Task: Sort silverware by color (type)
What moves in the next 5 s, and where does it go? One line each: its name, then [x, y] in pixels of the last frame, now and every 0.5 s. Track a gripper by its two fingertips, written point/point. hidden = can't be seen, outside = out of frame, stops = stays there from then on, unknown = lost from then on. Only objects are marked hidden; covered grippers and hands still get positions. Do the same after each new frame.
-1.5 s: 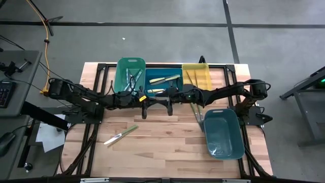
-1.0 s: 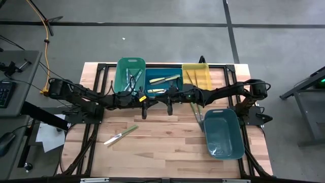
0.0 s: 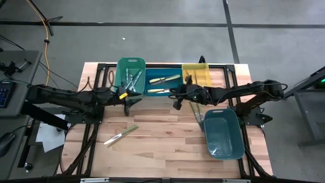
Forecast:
light wooden utensil: [168, 88] [176, 88] [184, 88] [187, 85] [190, 82] [191, 80] stops
robot's right gripper: [169, 90]/[170, 90] [181, 92]/[181, 91] [182, 92]/[182, 91] [187, 75]/[188, 74] [194, 79]/[194, 79] [194, 84]/[195, 84] [193, 84]/[195, 82] [178, 89]/[179, 86] [175, 93]/[176, 90] stops

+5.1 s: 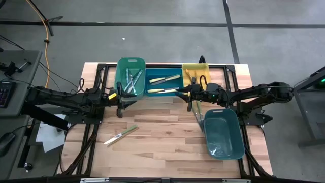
brown wooden utensil: [123, 137] [123, 137] [123, 137] [123, 137] [123, 137] [123, 137] [123, 137] [123, 135] [128, 127] [133, 120] [138, 112]
robot's left gripper: [137, 96]/[137, 101] [137, 123]/[136, 127] [123, 141]/[122, 145] [120, 137]/[120, 142] [120, 136]/[121, 141] [121, 136]/[122, 140] [120, 137]/[121, 141] [121, 138]/[121, 138] [122, 138]/[122, 138] [128, 131]/[128, 131] [144, 108]/[144, 108]

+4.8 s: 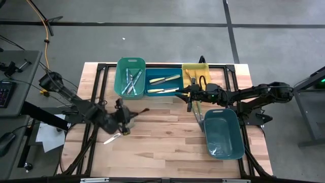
brown wooden utensil: [136, 115] [141, 109] [145, 102] [149, 98] [150, 97] [151, 97] [150, 98] [150, 98] [151, 98] [164, 92] [187, 83]
robot's left gripper: [138, 114]/[138, 114] [152, 101]/[152, 101] [148, 97]/[148, 98] [149, 96]/[149, 97] [151, 96]/[151, 96] [151, 97]/[151, 97] [151, 96]/[151, 97] [151, 95]/[151, 96] [151, 96]/[151, 97] [147, 94]/[148, 99] [139, 90]/[140, 95]
robot's right gripper: [175, 94]/[175, 91] [175, 94]/[175, 91] [175, 94]/[175, 90] [167, 95]/[168, 91] [149, 103]/[150, 97] [149, 102]/[149, 97] [149, 99]/[149, 98] [149, 100]/[149, 99] [149, 100]/[149, 99] [155, 94]/[155, 94] [186, 85]/[186, 84]

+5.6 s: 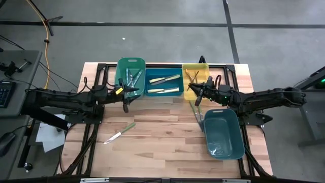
robot's left gripper: [139, 90]/[141, 95] [139, 90]/[141, 95] [139, 89]/[141, 94] [139, 88]/[140, 94] [139, 88]/[140, 94] [139, 89]/[141, 95] [139, 89]/[141, 95] [139, 90]/[141, 95] [140, 91]/[141, 96] [136, 108]/[136, 113] [125, 130]/[125, 136]
robot's right gripper: [189, 85]/[189, 84] [189, 81]/[189, 80] [196, 76]/[196, 76] [195, 84]/[196, 84] [195, 87]/[196, 86] [192, 81]/[194, 80] [176, 92]/[176, 89] [172, 96]/[172, 93] stops

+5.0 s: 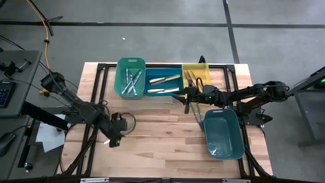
robot's left gripper: [125, 130]/[125, 136] [120, 129]/[123, 134] [120, 128]/[122, 132] [120, 128]/[122, 133] [117, 128]/[118, 130] [119, 128]/[119, 128] [119, 128]/[120, 130] [120, 126]/[121, 132] [119, 127]/[120, 133] [120, 127]/[121, 131] [119, 128]/[120, 129]

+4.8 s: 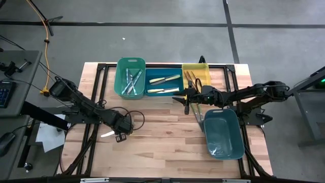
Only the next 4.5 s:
green-handled knife: [118, 131] [122, 134] [124, 136] [124, 137] [124, 137] hidden [124, 136] [125, 135] stops
robot's left gripper: [119, 128]/[120, 129] [122, 128]/[122, 129] [124, 129]/[124, 129] [127, 136]/[127, 139] [128, 137]/[125, 143] [126, 136]/[123, 141] [125, 135]/[124, 135] [125, 133]/[124, 134] [127, 133]/[127, 133] [129, 132]/[128, 136]

